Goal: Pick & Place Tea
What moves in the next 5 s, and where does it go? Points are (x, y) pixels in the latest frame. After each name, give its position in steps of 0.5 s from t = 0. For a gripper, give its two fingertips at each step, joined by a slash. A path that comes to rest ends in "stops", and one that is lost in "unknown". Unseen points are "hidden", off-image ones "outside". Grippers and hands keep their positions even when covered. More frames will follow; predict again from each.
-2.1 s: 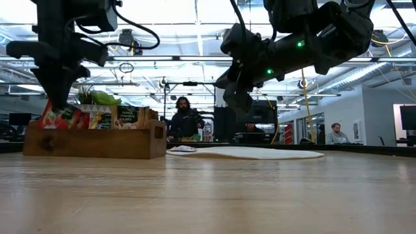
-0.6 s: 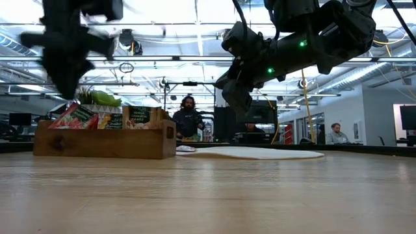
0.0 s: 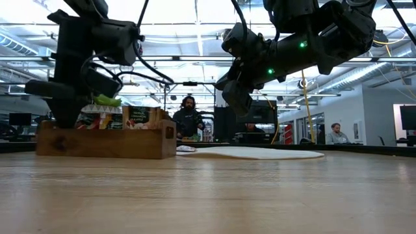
red tea packet: (183, 149) (183, 149) (183, 149) (182, 149) (181, 148) (180, 147) (162, 114) (120, 61) (80, 100) (63, 113) (59, 123)
second red tea packet: (73, 127) (68, 124) (69, 123) (69, 123) (69, 123) (69, 123) (69, 123) (69, 123) (69, 123) (68, 125) (64, 127)
wooden tea box: (106, 139) (101, 139) (101, 139) (101, 139) (101, 139) (101, 139) (101, 139) (101, 139) (101, 139) (99, 139) (96, 139)
robot's left gripper: (65, 135)/(64, 135) (66, 122)/(64, 123) (148, 92)/(148, 93) (183, 135)/(183, 137) (189, 147)/(187, 149) (186, 148)/(185, 148) (178, 112)/(178, 112) (131, 55)/(131, 55) (88, 92)/(88, 92) (72, 107)/(72, 107) (69, 116)/(69, 117)
robot's right gripper: (216, 86)/(216, 86) (209, 88)/(209, 88) (202, 109)/(205, 107) (209, 109)/(213, 104) (220, 109)/(223, 104) (220, 109)/(223, 104) (221, 111)/(224, 106) (224, 110)/(227, 106) (220, 99)/(224, 97) stops

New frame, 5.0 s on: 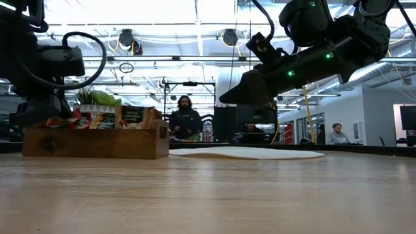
red tea packet: (59, 123) (61, 118) (64, 119) (37, 141) (10, 157) (9, 157) (9, 156) stops
robot's left gripper: (69, 116)/(69, 117) (71, 105)/(71, 113) (68, 103)/(70, 109) (58, 108)/(61, 113) (15, 120)/(11, 125) outside outside outside outside outside (3, 143)/outside

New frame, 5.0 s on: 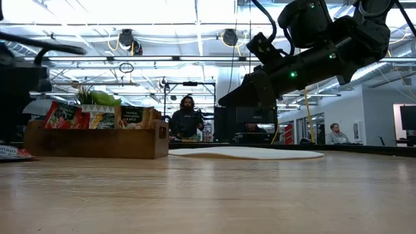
red tea packet: (8, 153) (23, 153) (49, 148) (53, 130) (56, 111) (84, 110) (126, 61) (145, 48) (156, 51) (159, 51) (161, 49)
robot's left gripper: (3, 143)/outside (22, 152)/outside (25, 168)/(20, 171) (48, 108)/(48, 109) (48, 97)/(48, 97) (60, 109)/(60, 110) (120, 69)/(120, 69) (147, 63)/(147, 63) (150, 63)/(150, 63) (153, 64)/(153, 64) (153, 62)/(154, 62)
robot's right gripper: (219, 102)/(221, 100) (219, 104)/(222, 102) (219, 104)/(222, 102) (219, 104)/(222, 101) (219, 103)/(222, 101) (221, 108)/(223, 106) (208, 71)/(210, 75) (169, 49)/(173, 55) (169, 44)/(171, 51) (162, 49)/(165, 55) (164, 58)/(164, 59)

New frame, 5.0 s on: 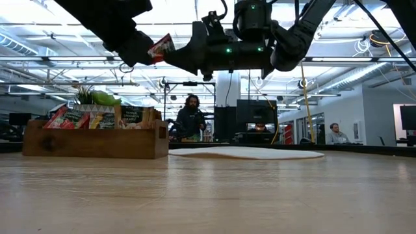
red tea packet: (161, 49) (177, 61) (200, 68) (198, 69) (197, 69) (198, 70) (187, 88) (146, 75) (93, 100) (63, 110) (57, 128)
robot's left gripper: (153, 62)/(154, 62) (156, 71)/(156, 72) (192, 37)/(191, 34) (198, 60)/(197, 50) (206, 58)/(205, 49) (204, 58)/(204, 52) (192, 67)/(192, 67) (156, 54)/(156, 54) (100, 80)/(100, 80) (73, 92)/(73, 92) (76, 117)/(76, 117)
robot's right gripper: (164, 58)/(164, 59) (184, 67)/(184, 67) (212, 74)/(212, 74) (210, 69)/(210, 69) (211, 71)/(211, 71) (211, 72)/(211, 72) (212, 73)/(212, 74) (213, 78)/(213, 78) (213, 86)/(213, 87) (213, 87)/(213, 87) (210, 83)/(210, 83)

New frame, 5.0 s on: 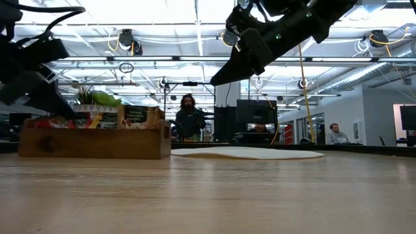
red tea packet: (57, 128) (62, 128) (66, 128) (69, 118) (70, 114) (69, 118) (70, 115) (63, 114) (65, 121) stops
wooden tea box: (94, 139) (99, 139) stops
robot's left gripper: (76, 117)/(76, 117) (78, 120)/(78, 120) (83, 117)/(83, 118) (89, 106)/(89, 109) (93, 88)/(88, 89) (59, 128)/(59, 128) (63, 127)/(63, 127) (66, 113)/(65, 113) (52, 131)/(52, 131) (57, 124)/(56, 125) (114, 47)/(114, 47)
robot's right gripper: (210, 83)/(210, 83) (210, 83)/(210, 83) (210, 83)/(210, 83) (210, 83)/(210, 83) (210, 83)/(210, 83) (210, 83)/(210, 83) (210, 83)/(210, 83) (210, 83)/(210, 83) (210, 83)/(210, 83) (210, 82)/(210, 82) (210, 72)/(211, 72)

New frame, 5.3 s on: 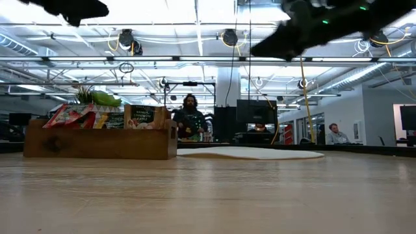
robot's left gripper: (113, 10)/(111, 8) (90, 24)/(88, 21) (89, 31)/(87, 27) stops
robot's right gripper: (244, 50)/(244, 51) (293, 46)/(293, 46) (313, 57)/(313, 57) (318, 56)/(318, 56) stops

